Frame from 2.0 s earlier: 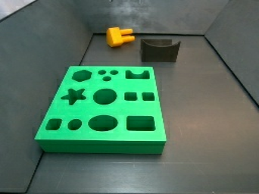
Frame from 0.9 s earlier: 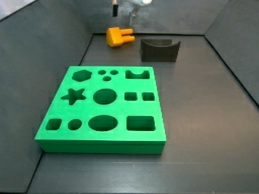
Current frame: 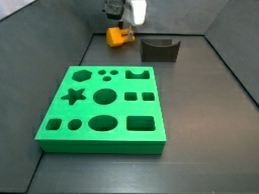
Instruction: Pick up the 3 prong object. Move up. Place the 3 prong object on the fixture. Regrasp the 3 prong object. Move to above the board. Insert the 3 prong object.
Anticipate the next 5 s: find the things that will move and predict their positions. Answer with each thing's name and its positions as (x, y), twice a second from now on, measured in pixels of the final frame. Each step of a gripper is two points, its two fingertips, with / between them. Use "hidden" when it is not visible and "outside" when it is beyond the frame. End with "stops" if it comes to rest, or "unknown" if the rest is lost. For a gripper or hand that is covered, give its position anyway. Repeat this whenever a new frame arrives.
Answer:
orange three-prong object: (119, 37) (119, 37) (118, 36) (117, 36) (117, 32) (116, 26) (116, 20) hidden hidden hidden hidden
gripper: (130, 40)/(121, 32) (131, 44)/(122, 37) (131, 46)/(123, 38) (130, 43)/(126, 40) (128, 44)/(124, 40) (128, 38)/(125, 34) (129, 23)/(125, 20) (129, 5)/(125, 3) outside outside outside

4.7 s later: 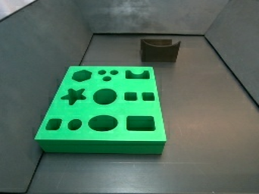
orange three-prong object: hidden hidden hidden (160, 0) (161, 7) (161, 22) (162, 36) stops
gripper: outside outside (171, 1)/(159, 2) (168, 3)/(157, 2) (166, 21)/(155, 20) (164, 42)/(154, 41) (164, 50)/(154, 50) (172, 46)/(150, 45) (176, 28)/(152, 28) (181, 14)/(154, 12) (186, 3)/outside

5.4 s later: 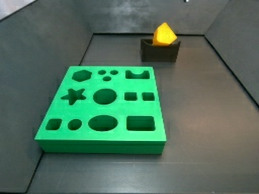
orange three-prong object: (163, 37) (163, 37) (163, 37) (163, 37) (163, 37) (163, 37) (163, 37) (163, 37) (164, 32) (166, 20) (168, 7)
gripper: (185, 2)/outside (183, 1)/outside outside outside outside (174, 16)/(148, 15) (171, 33)/(147, 33) (171, 43)/(148, 43) (166, 43)/(153, 43) (170, 30)/(159, 30) (177, 9)/(164, 9)

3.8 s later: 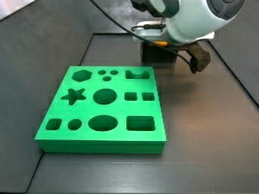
orange three-prong object: (163, 37) (165, 25) (167, 12) (169, 0) hidden hidden hidden hidden hidden (130, 3) (129, 11)
gripper: (171, 43)/(148, 43) (168, 37)/(157, 38) (174, 17)/(162, 18) outside outside outside outside outside outside outside (148, 4)/(127, 1)

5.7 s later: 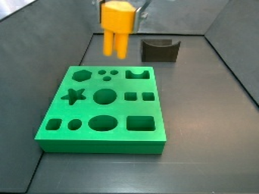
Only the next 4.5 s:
orange three-prong object: (117, 26) (115, 36) (118, 44) (120, 51) (118, 53) (108, 52) (105, 53) (107, 55) (110, 61) (111, 68)
green board with shaped holes: (104, 108) (104, 108) (104, 108) (104, 108) (104, 108) (104, 108) (104, 108) (105, 109) (107, 107) (109, 103)
gripper: (127, 31)/(111, 26) (123, 41)/(110, 35) (123, 47)/(114, 40) (122, 58)/(117, 51) (117, 58)/(114, 51) (106, 57)/(103, 49) (102, 58)/(100, 50) (106, 61)/(102, 53) (111, 71)/(107, 63) (111, 75)/(107, 67)

